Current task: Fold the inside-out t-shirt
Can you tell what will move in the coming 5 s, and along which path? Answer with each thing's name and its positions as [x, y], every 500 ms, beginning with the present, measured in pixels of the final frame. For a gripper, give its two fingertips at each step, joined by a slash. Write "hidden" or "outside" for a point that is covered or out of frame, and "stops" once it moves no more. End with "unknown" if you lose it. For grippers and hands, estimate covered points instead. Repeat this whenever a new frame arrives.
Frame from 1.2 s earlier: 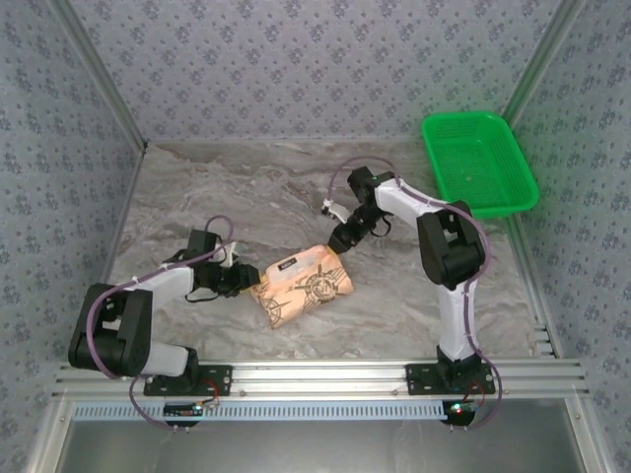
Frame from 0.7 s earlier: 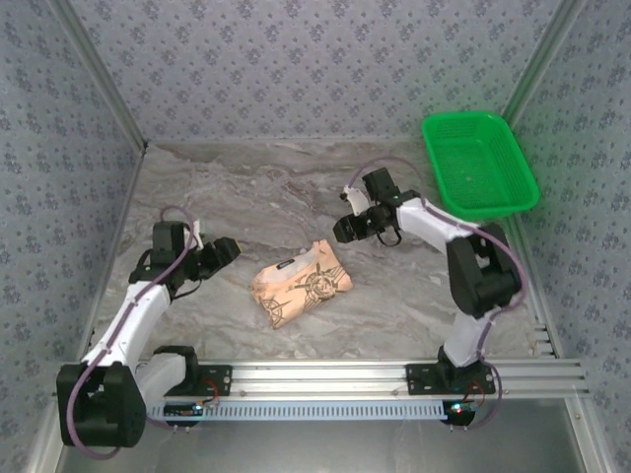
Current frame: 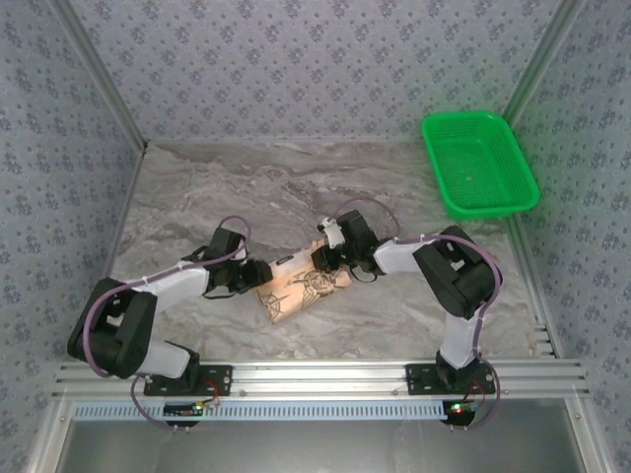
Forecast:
peach printed t-shirt: [301, 283] [299, 280] [299, 279] [299, 279] [299, 279] [301, 280] [288, 248] [259, 216] [238, 203] [223, 193] [211, 185]
robot's left gripper: [259, 283]/[270, 278] [247, 258]/[266, 252] [220, 237]/[245, 227] [241, 275]/[261, 264] [252, 269]/[270, 260] [271, 262]/[271, 262] [262, 225]/[262, 225] [232, 192]/[232, 192] [212, 181]/[212, 181] [185, 165]/[185, 165] [170, 166]/[202, 164]
robot's right gripper: [313, 260]/[316, 259] [323, 260]/[334, 255] [301, 269]/[329, 261] [331, 244]/[347, 241] [322, 245]/[334, 244] [322, 250]/[322, 250] [313, 225]/[314, 225] [292, 193]/[293, 193] [261, 179]/[270, 180] [306, 163]/[321, 162] [398, 201]/[433, 204]

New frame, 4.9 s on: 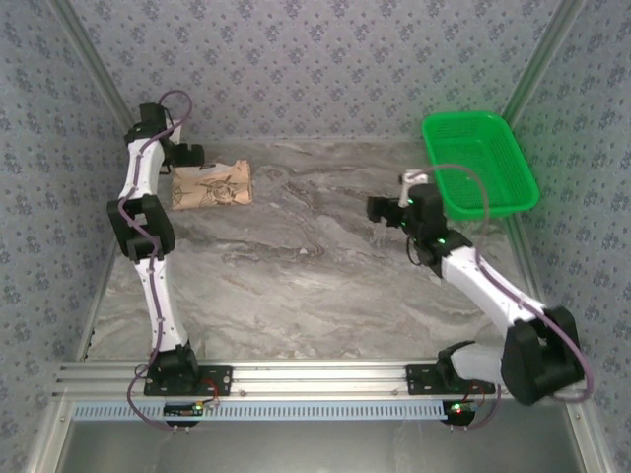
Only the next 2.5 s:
robot's left gripper: [168, 163]/[198, 161] [183, 191]/[217, 186] [198, 229]/[231, 234] [190, 229]/[222, 231] [185, 227]/[217, 226] [184, 227]/[216, 226]
robot's right gripper: [373, 198]/[408, 198] [434, 231]/[470, 239] [424, 242]/[460, 244] [418, 232]/[452, 232] [419, 226]/[453, 227] [419, 226]/[453, 227]

